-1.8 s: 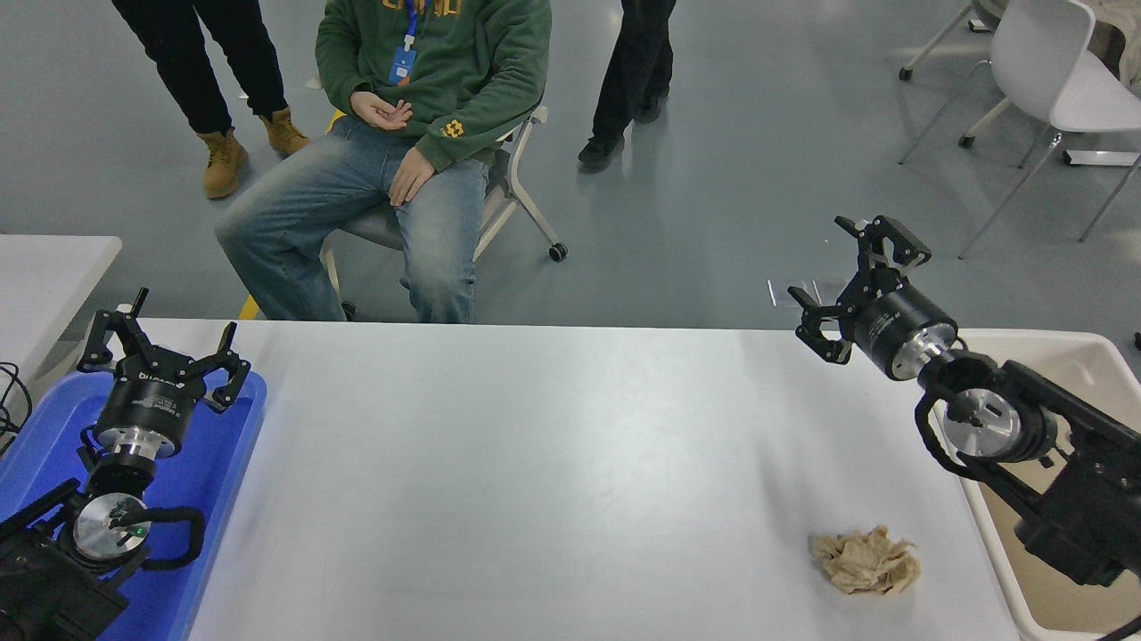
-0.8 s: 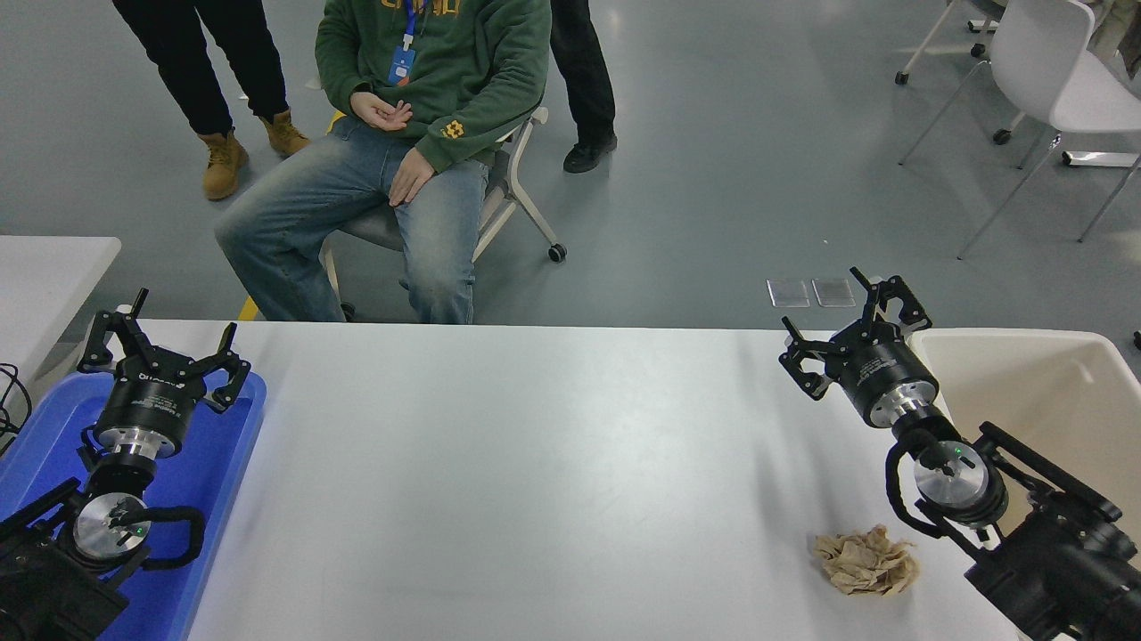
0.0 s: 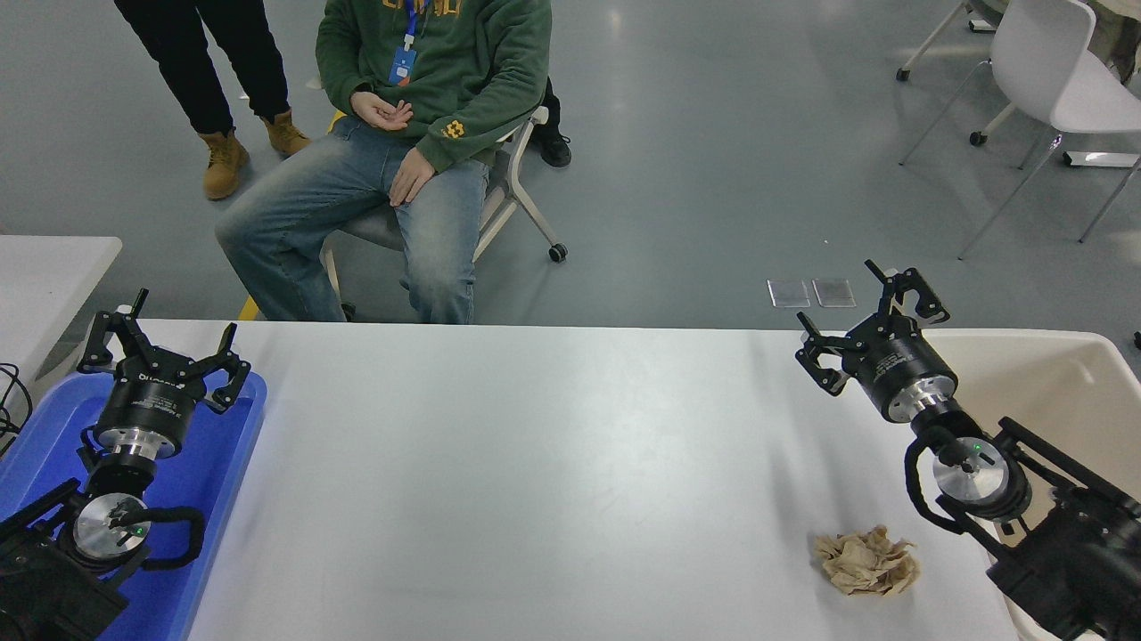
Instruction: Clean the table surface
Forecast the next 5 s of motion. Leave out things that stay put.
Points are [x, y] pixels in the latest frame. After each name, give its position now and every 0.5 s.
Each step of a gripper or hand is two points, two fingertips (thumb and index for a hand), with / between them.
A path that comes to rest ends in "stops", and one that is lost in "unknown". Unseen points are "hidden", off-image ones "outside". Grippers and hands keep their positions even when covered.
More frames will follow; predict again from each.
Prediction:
left hand: [396, 112]/[408, 107] [396, 112]/[408, 107] [396, 112]/[408, 107] [396, 112]/[408, 107] [396, 112]/[408, 107] [396, 112]/[408, 107] [396, 112]/[408, 107] [396, 112]/[408, 107] [396, 112]/[408, 107] [396, 112]/[408, 107] [319, 137]/[307, 146]
robot's right gripper: [871, 260]/[807, 306] [933, 223]/[889, 286] [975, 210]/[976, 270] [957, 298]/[990, 335] [932, 438]/[988, 439] [915, 524]/[970, 493] [842, 555]/[889, 520] [822, 563]/[867, 520] [827, 573]/[869, 526] [831, 582]/[874, 538] [831, 575]/[868, 538]

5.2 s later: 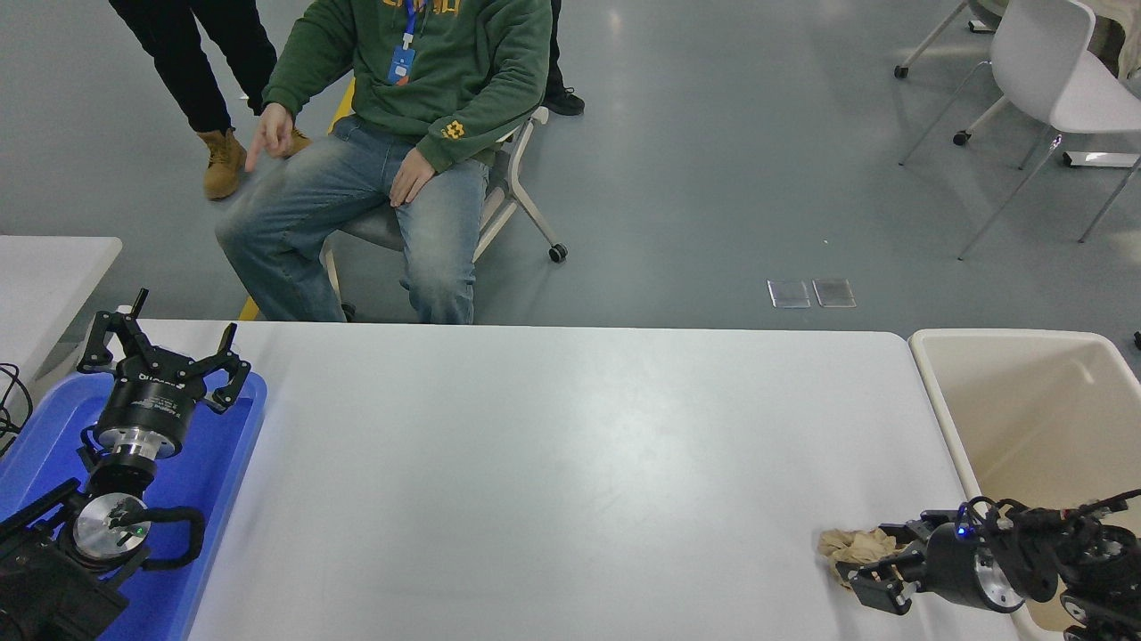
crumpled brown paper: [865, 557] [879, 556] [898, 536] [913, 459] [934, 344] [946, 299] [958, 286] [996, 263] [1064, 229] [1098, 203] [1109, 226]
left hand: [275, 151]/[248, 169] [283, 171]/[243, 181] [299, 166]/[264, 173] [305, 167]/[270, 175] [319, 169]/[289, 180] [349, 166]/[334, 178] [364, 163]/[364, 170] stops
robot's right gripper: [835, 569]/[861, 543] [855, 551]/[855, 551] [871, 541]/[871, 541] [883, 451]/[883, 451] [915, 317]/[915, 317] [926, 273]/[926, 273] [929, 269]/[929, 269] [960, 251]/[960, 251] [1053, 200]/[1053, 200] [1104, 166]/[1104, 166] [1130, 191]/[1130, 191]

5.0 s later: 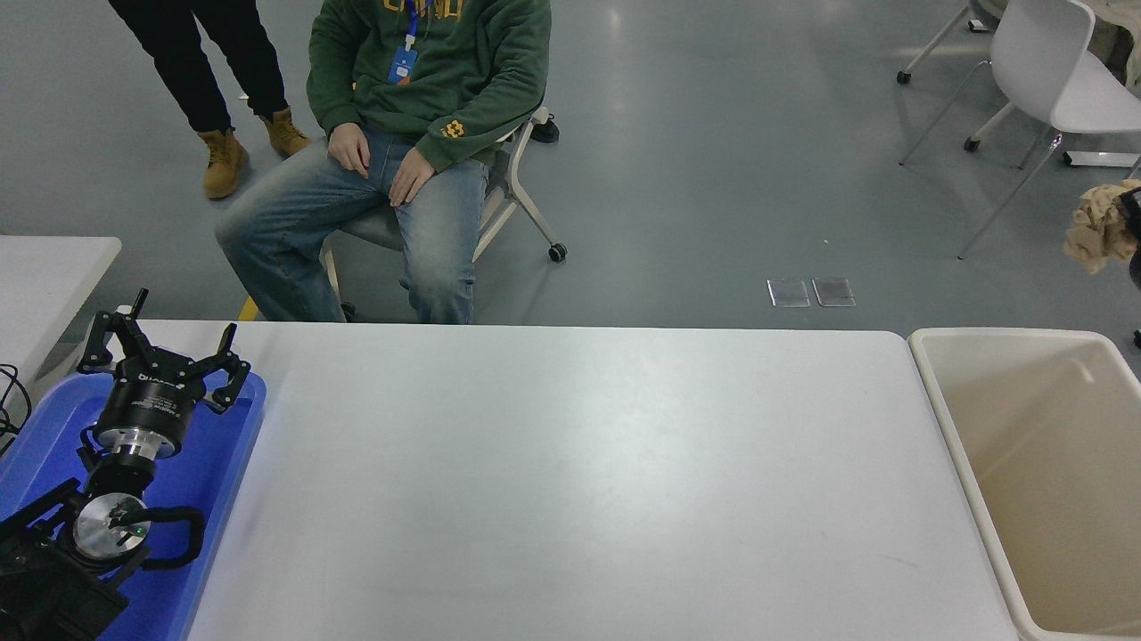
crumpled brown paper: [1109, 226] [1118, 261] [1128, 308] [1136, 346] [1139, 370] [1080, 426] [982, 504] hidden hidden hidden hidden
robot's right gripper: [1131, 192]/[1131, 192] outside outside outside outside outside outside outside [1083, 292]/[1064, 358] [980, 244]/[950, 307] [899, 233]/[855, 291]

